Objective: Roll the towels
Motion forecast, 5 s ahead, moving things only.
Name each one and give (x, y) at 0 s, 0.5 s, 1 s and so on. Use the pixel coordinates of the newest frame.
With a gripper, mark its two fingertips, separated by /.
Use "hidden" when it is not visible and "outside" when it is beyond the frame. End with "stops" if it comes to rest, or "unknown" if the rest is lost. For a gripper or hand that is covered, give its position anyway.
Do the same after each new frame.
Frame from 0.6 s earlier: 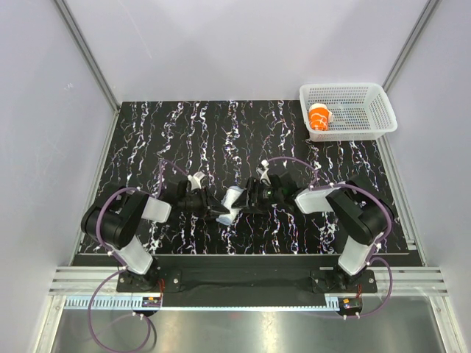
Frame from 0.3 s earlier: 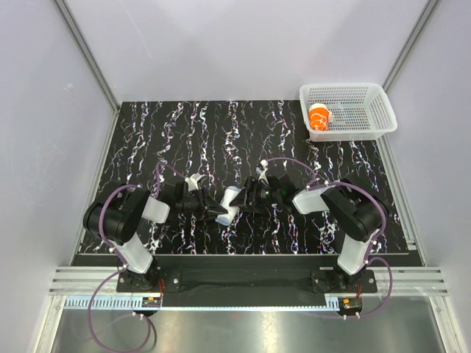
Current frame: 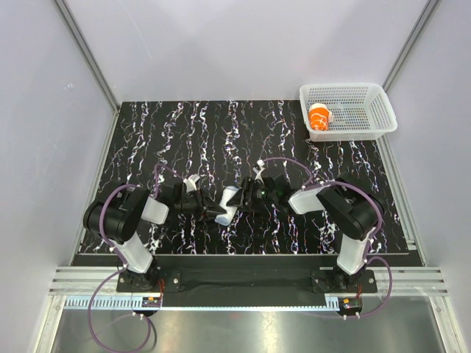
light blue rolled towel: (229, 205) (228, 202) (251, 170) (309, 103) (336, 107) (337, 116) (336, 119) (334, 120) (338, 122) stops
robot's left gripper: (224, 214)/(226, 212) (222, 215)/(224, 212) (207, 208)/(215, 203) (192, 205)/(204, 203) stops
robot's right gripper: (228, 204)/(236, 208) (224, 204)/(229, 206) (244, 171)/(248, 173) (320, 96)/(324, 97) (334, 109)/(337, 111) (336, 117)/(338, 120) (335, 119)/(340, 124) (332, 119)/(341, 126) (334, 115)/(348, 125) (336, 107)/(350, 117) (324, 105)/(339, 114)

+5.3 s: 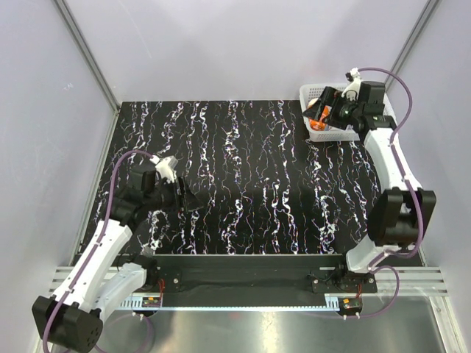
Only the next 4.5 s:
robot's left gripper: (191, 205)/(202, 204) (183, 196)/(197, 194) (156, 180)/(172, 176) (144, 162)/(161, 159) (150, 145)/(173, 145) (130, 158)/(153, 152) (128, 168)/(151, 162) (143, 172)/(167, 172) stops
robot's right gripper: (305, 114)/(323, 120) (299, 143)/(316, 145) (297, 159)/(314, 163) (296, 162)/(311, 167) (296, 164)/(311, 169) (298, 165)/(315, 169) (299, 166)/(315, 170) (300, 165)/(317, 169) (312, 161)/(332, 167) (340, 155)/(364, 168)

